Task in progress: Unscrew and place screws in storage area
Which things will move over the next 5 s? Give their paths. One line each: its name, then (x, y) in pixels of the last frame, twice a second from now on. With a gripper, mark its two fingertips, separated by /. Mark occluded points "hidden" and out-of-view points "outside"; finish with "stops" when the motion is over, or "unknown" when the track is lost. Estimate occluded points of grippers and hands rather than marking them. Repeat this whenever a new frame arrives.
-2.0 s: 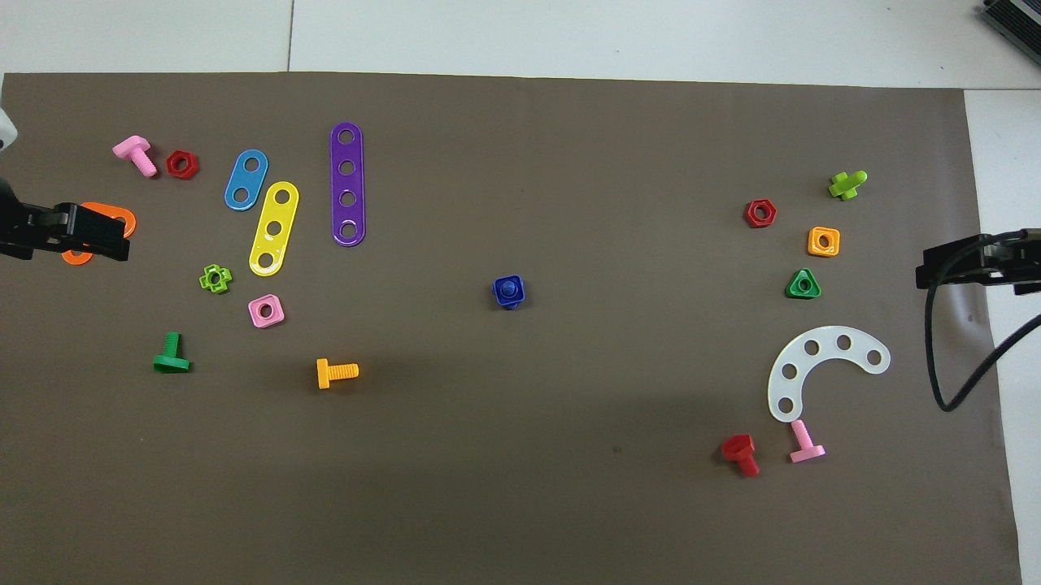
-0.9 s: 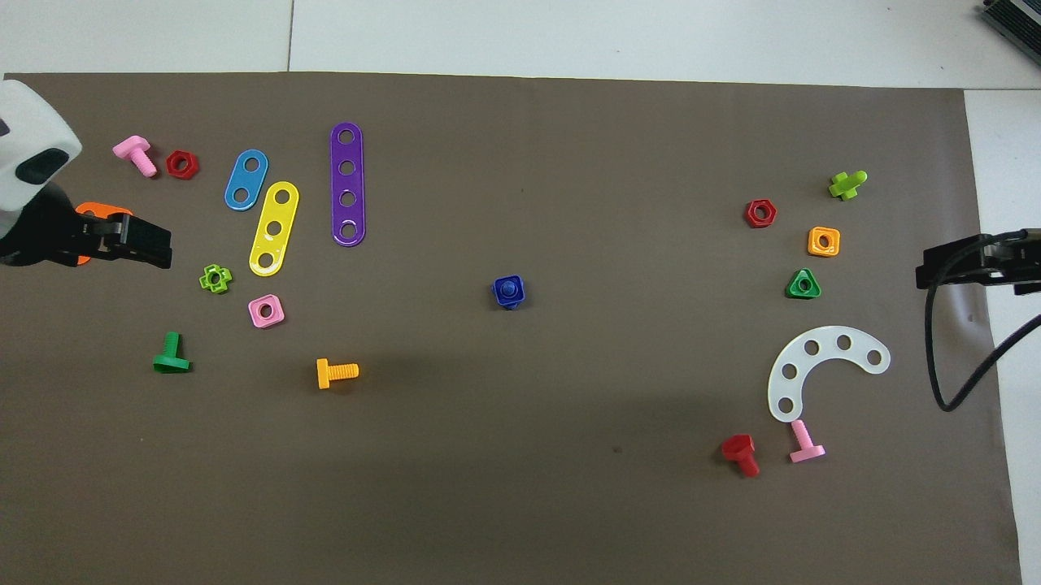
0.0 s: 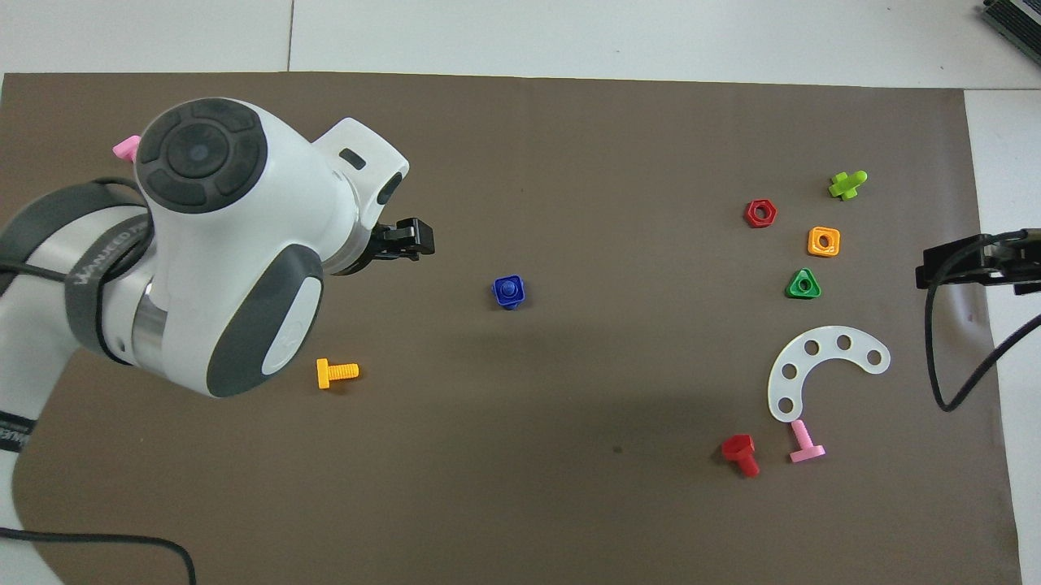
robot's left gripper: (408, 251)/(333, 259) (472, 253)/(404, 263) (517, 253)/(457, 265) (531, 254)/(475, 263) (532, 270)/(481, 277) (532, 275)/(484, 282) (528, 279)/(484, 286) (526, 284)/(485, 290) (525, 288)/(488, 295) stops

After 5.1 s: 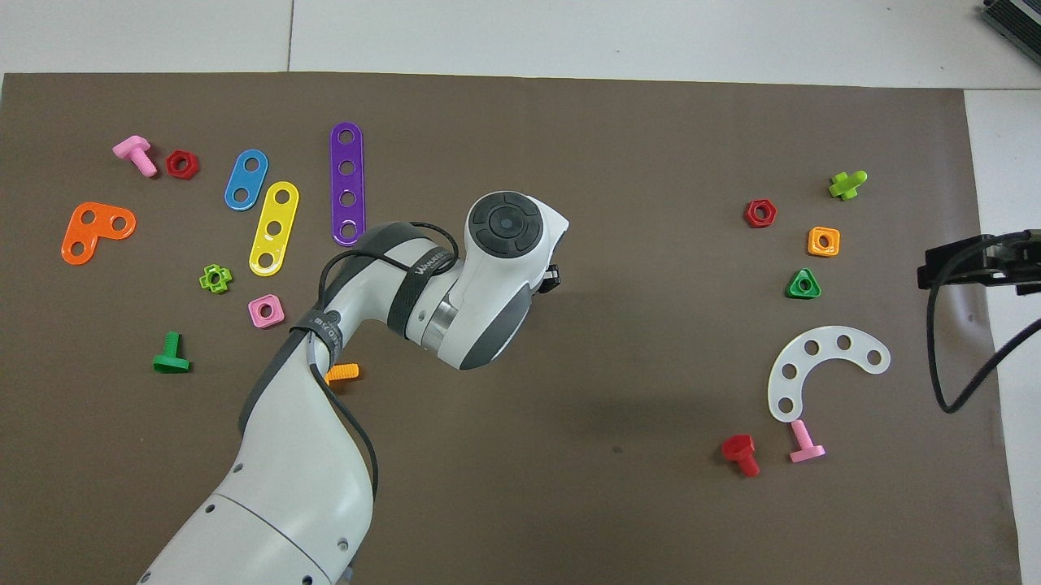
blue square nut: hidden hidden hidden hidden (398, 232) (373, 240) (345, 269) stops
robot's left gripper: (523, 292)/(496, 297) (522, 294)/(494, 299) (521, 288)/(493, 294) (509, 275)/(479, 281) (433, 237)/(403, 241) (361, 262)/(331, 259) (351, 271)/(304, 263) (261, 244)/(193, 238) (136, 258)/(57, 250) (101, 271)/(9, 265) (101, 275)/(9, 271)
robot's right gripper: (1019, 282)/(926, 277) (1019, 282)/(926, 277) (1019, 282)/(926, 277) (1022, 282)/(929, 277) (1018, 282)/(924, 277) (992, 263)/(900, 267) (955, 267)/(866, 274) (770, 264)/(692, 263) (567, 264)/(502, 259) (528, 274)/(475, 275) (526, 282)/(494, 283)

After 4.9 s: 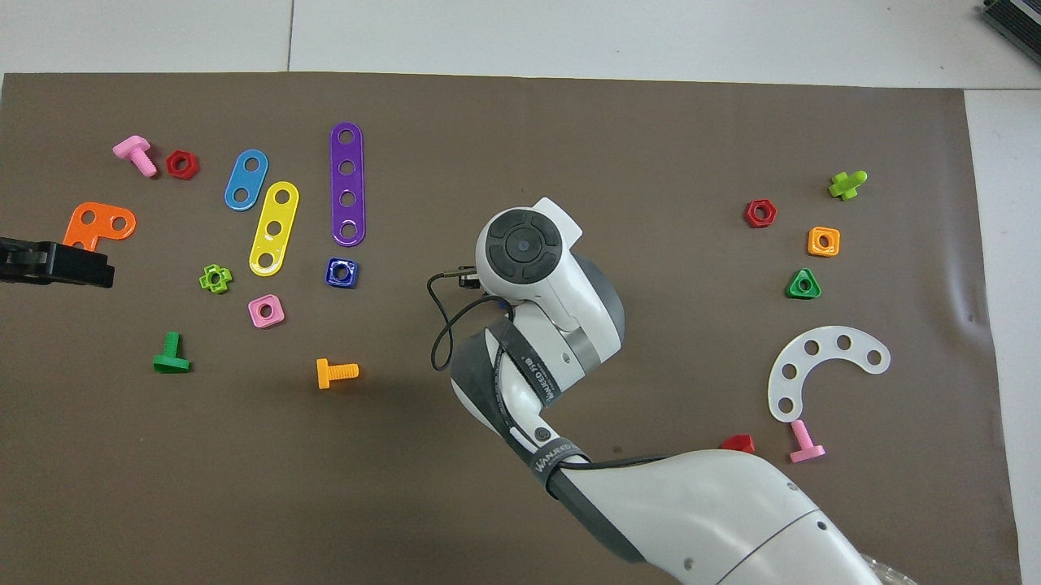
blue triangular-head screw: hidden hidden hidden hidden (610, 248) (740, 241) (750, 271) stops
robot's left gripper: (102, 275)/(10, 271) (100, 275)/(8, 271) (101, 276)/(9, 273) (109, 281)/(19, 277) (115, 286)/(28, 283) stops
robot's right gripper: (525, 279)/(493, 281) (521, 282)/(499, 283) (518, 282)/(498, 283) (513, 283)/(502, 284) (631, 224)/(617, 224) (766, 237)/(753, 237) (760, 261)/(748, 260) (778, 263)/(747, 262) (841, 221)/(776, 216) (953, 265)/(870, 258) (1013, 285)/(917, 279)

